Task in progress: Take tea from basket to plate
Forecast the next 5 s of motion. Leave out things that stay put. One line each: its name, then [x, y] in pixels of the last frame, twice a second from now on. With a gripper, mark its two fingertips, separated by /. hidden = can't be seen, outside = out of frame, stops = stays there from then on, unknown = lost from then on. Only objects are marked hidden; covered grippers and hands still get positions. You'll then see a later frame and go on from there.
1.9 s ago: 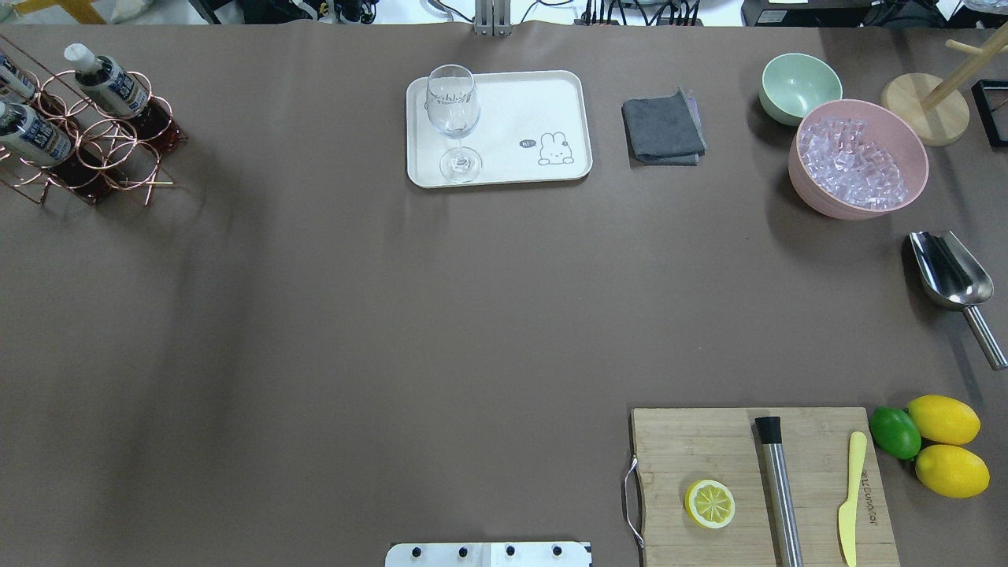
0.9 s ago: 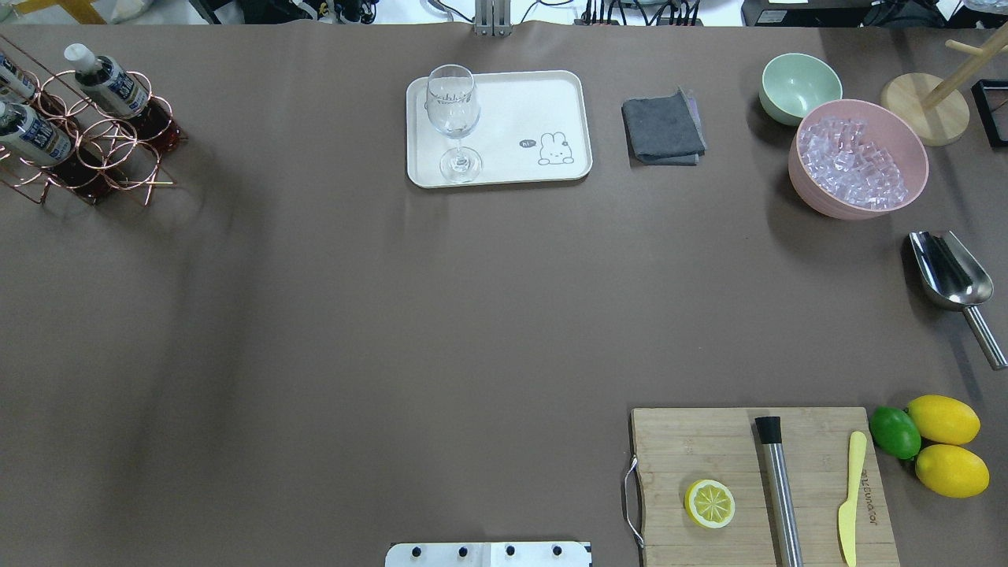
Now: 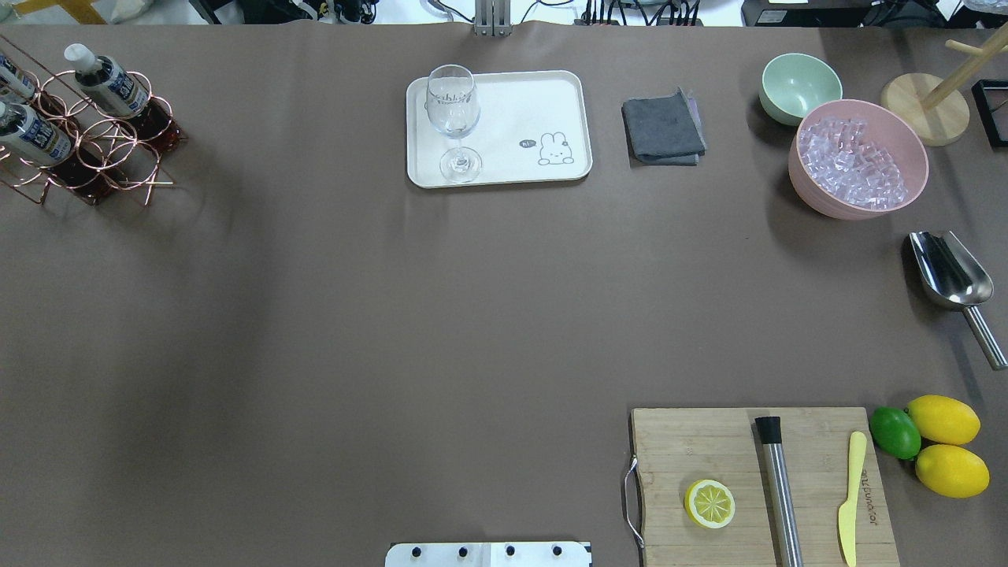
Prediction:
copper wire basket: [76, 132] [76, 132] [76, 132] [76, 132] [76, 132] [76, 132] [76, 132] [74, 133] [66, 134] [63, 123] [67, 107]
tea bottle with white cap: [126, 99] [126, 99] [126, 99] [126, 99] [126, 99] [126, 99] [126, 99] [125, 99] [119, 97] [118, 84] [124, 69]
tea bottle with white cap: [49, 150] [49, 150] [49, 150] [49, 150] [49, 150] [49, 150] [49, 150] [47, 150] [39, 153] [37, 139] [41, 116]

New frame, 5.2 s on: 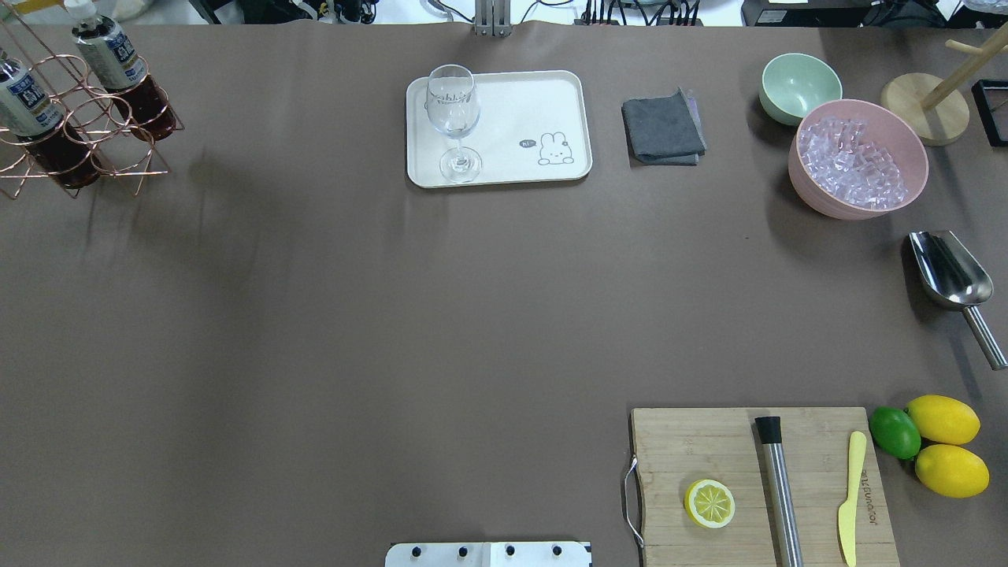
copper wire basket: [66, 110] [88, 87] [103, 112] [148, 114] [169, 144] [211, 144] [250, 152] [293, 169] [345, 208] [397, 247] [454, 265]
tea bottle with white cap: [124, 72] [149, 54] [168, 73] [216, 73] [244, 109] [282, 107] [317, 112] [356, 124] [406, 160] [456, 195] [506, 208]
tea bottle with white cap: [39, 118] [60, 99] [81, 123] [137, 130] [159, 159] [205, 163] [244, 172] [289, 188] [344, 226] [398, 264] [457, 284]
tea bottle with white cap: [8, 76] [21, 52] [34, 74] [79, 73] [102, 105] [144, 111] [178, 123] [219, 141] [270, 182] [322, 222] [377, 246]
robot's left gripper: outside outside outside outside/[32, 14] [75, 16]/[74, 32] [120, 35]/[120, 51] [165, 45]/[166, 62] [210, 55]/[213, 72] [285, 82]/[289, 99] [363, 134]/[369, 151] [424, 175]/[431, 192]
robot's right gripper: outside outside outside [935, 147]/[980, 129] [837, 142]/[881, 123] [783, 143]/[824, 122] [721, 148]/[766, 120] [643, 165]/[692, 132] [614, 156]/[663, 121] [616, 148]/[663, 115] [654, 185]/[697, 146]

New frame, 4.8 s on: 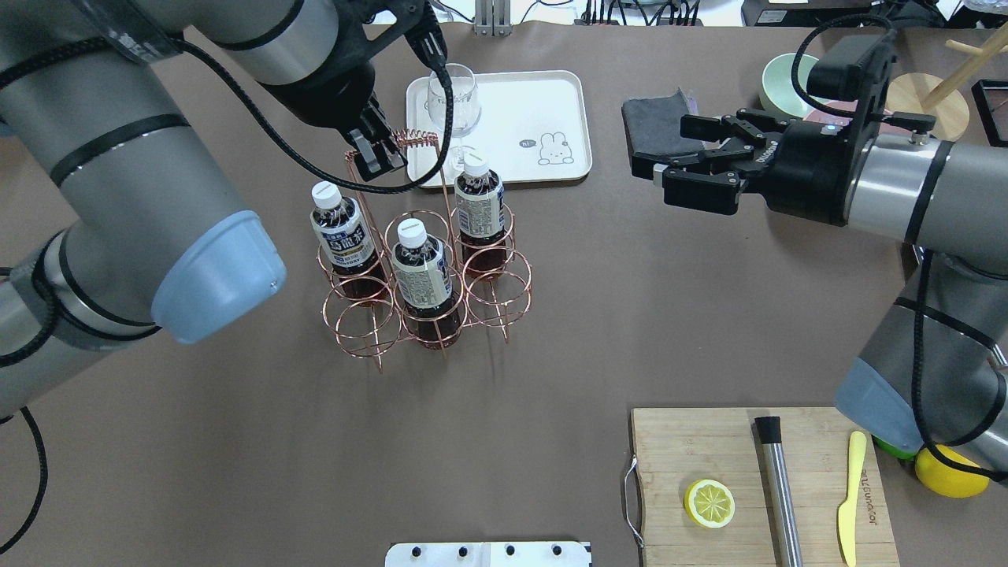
copper wire basket: [424, 266] [485, 265] [499, 312] [513, 298] [508, 317] [504, 334] stops
tea bottle with white cap: [480, 213] [533, 202] [555, 256] [572, 248] [568, 268] [565, 287] stops
tea bottle with white cap: [425, 283] [489, 285] [505, 335] [515, 320] [510, 341] [506, 359] stops
tea bottle with white cap: [348, 243] [406, 250] [419, 295] [436, 266] [432, 286] [428, 304] stops
robot's left gripper: [394, 157]/[401, 174] [452, 191]/[460, 209] [487, 219]/[495, 238] [499, 231]/[505, 250] [497, 240]/[501, 260] [496, 248]/[501, 268] stops
robot's right gripper: [633, 162]/[678, 127] [659, 209]/[701, 166] [650, 236]/[692, 183] [650, 257]/[689, 195] [655, 266]/[687, 204] [610, 268]/[643, 212] [576, 264]/[611, 213] [564, 261]/[595, 216] [559, 266]/[588, 225] [555, 262]/[581, 227] [555, 253]/[571, 232]

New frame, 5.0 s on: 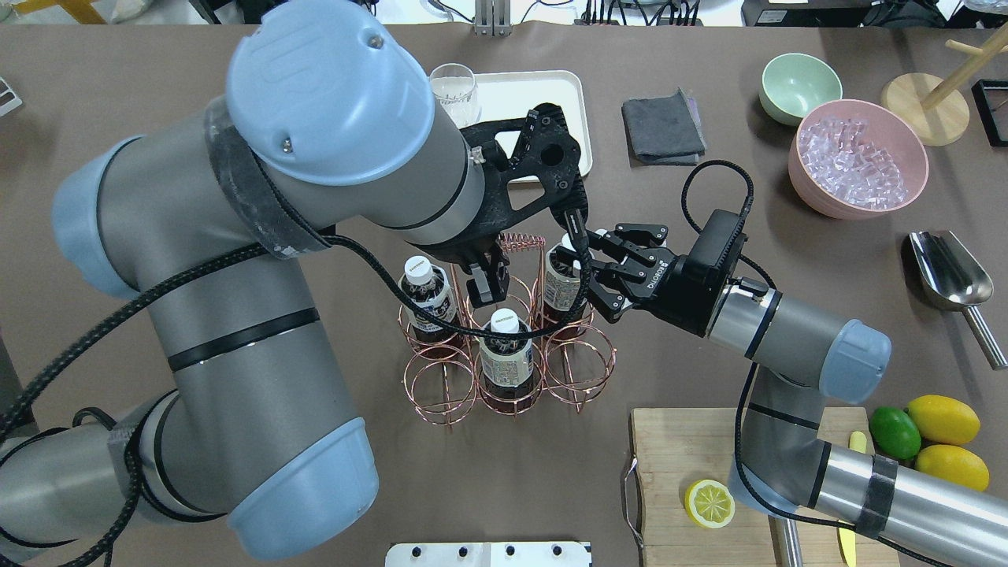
copper wire basket: [506, 335] [504, 337] [499, 339] [495, 342] [498, 337] [502, 332] [498, 318] [450, 254] [401, 200] [345, 207] [265, 196]
tea bottle with white cap: [565, 287] [565, 285] [569, 283] [577, 283] [605, 247] [633, 210] [634, 164] [601, 120] [570, 80] [560, 65] [550, 79]
tea bottle with white cap: [507, 361] [504, 362] [499, 366] [493, 368] [497, 363] [502, 358] [501, 342] [450, 278] [399, 223] [342, 229] [262, 214]
tea bottle with white cap: [428, 306] [427, 306] [427, 302] [425, 301] [426, 304] [427, 307] [422, 300] [373, 230] [323, 170] [274, 181] [190, 170]
robot's left gripper: [496, 251]/[500, 271] [495, 251]/[500, 271] [494, 252]/[499, 272] [494, 252]/[499, 272] [493, 251]/[497, 271] [488, 247]/[492, 266] [469, 222]/[474, 242] [423, 175]/[427, 195] [351, 125]/[354, 145] [277, 95]/[279, 114] [179, 70]/[183, 88]
robot's right gripper: [555, 252]/[570, 232] [557, 248]/[570, 231] [563, 246]/[576, 227] [577, 241]/[590, 222] [600, 203]/[615, 185] [649, 152]/[664, 135] [637, 100]/[655, 86] [593, 39]/[613, 28] [558, 10]/outside outside [541, 18]/[560, 9]

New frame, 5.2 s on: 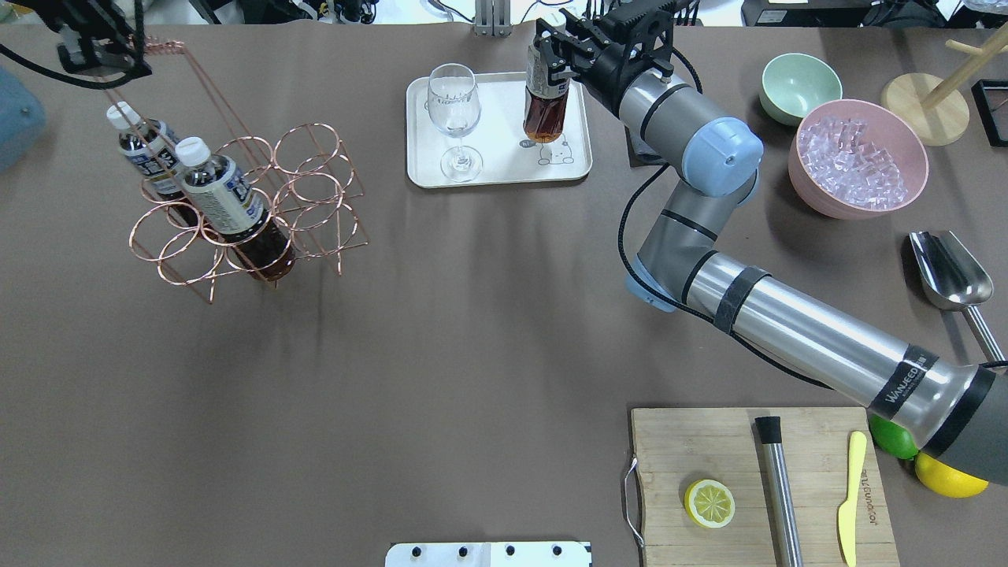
copper wire basket: [239, 192] [171, 158] [102, 184] [83, 211] [64, 237] [57, 231] [50, 222] [44, 214] [40, 227] [49, 232] [49, 232]
tea bottle with white cap: [547, 83] [550, 83] [551, 89] [549, 96] [547, 103] stops
tea bottle with white cap: [236, 209] [161, 178] [82, 201] [54, 226] [26, 250] [17, 243] [10, 233] [5, 225] [1, 238] [11, 243] [11, 243]
tea bottle with white cap: [164, 167] [79, 129] [11, 141] [9, 167] [7, 192] [4, 185] [2, 176] [0, 169] [0, 181] [0, 189] [0, 189]
robot's left gripper: [142, 63]/[145, 82] [25, 46]/[29, 65] outside outside outside outside outside outside outside outside outside
robot's right gripper: [538, 23]/[557, 14] [544, 22]/[563, 15] [544, 33]/[563, 25] [542, 35]/[561, 28] [534, 39]/[563, 27] [522, 40]/[571, 21] [515, 30]/[570, 10] [540, 43]/[596, 18] [652, 64]/[703, 34] [801, 84]/[855, 68] [884, 143]/[947, 143]

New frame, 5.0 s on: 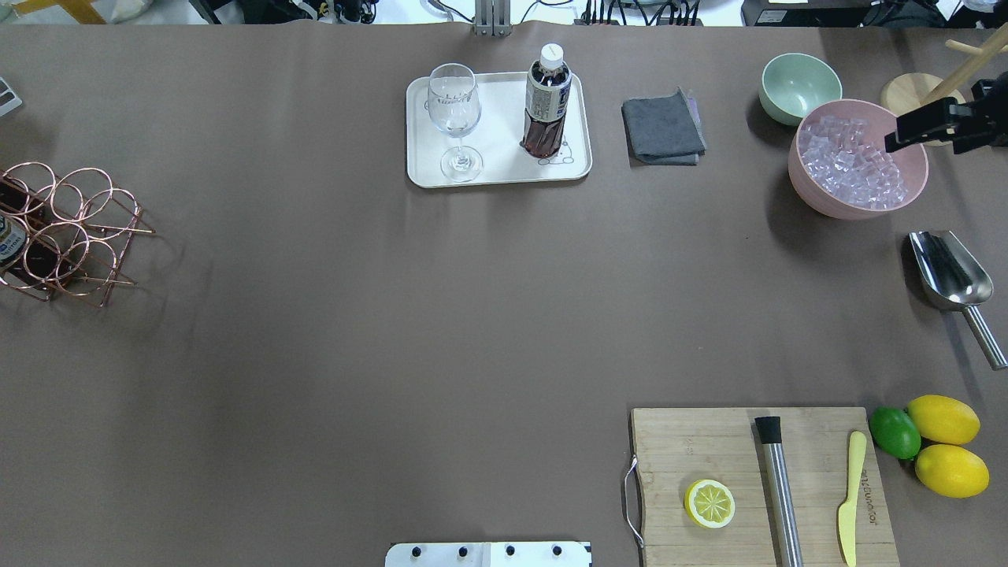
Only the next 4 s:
robot's right gripper: [887, 146]/[951, 147] [986, 243]/outside outside outside outside outside outside outside outside

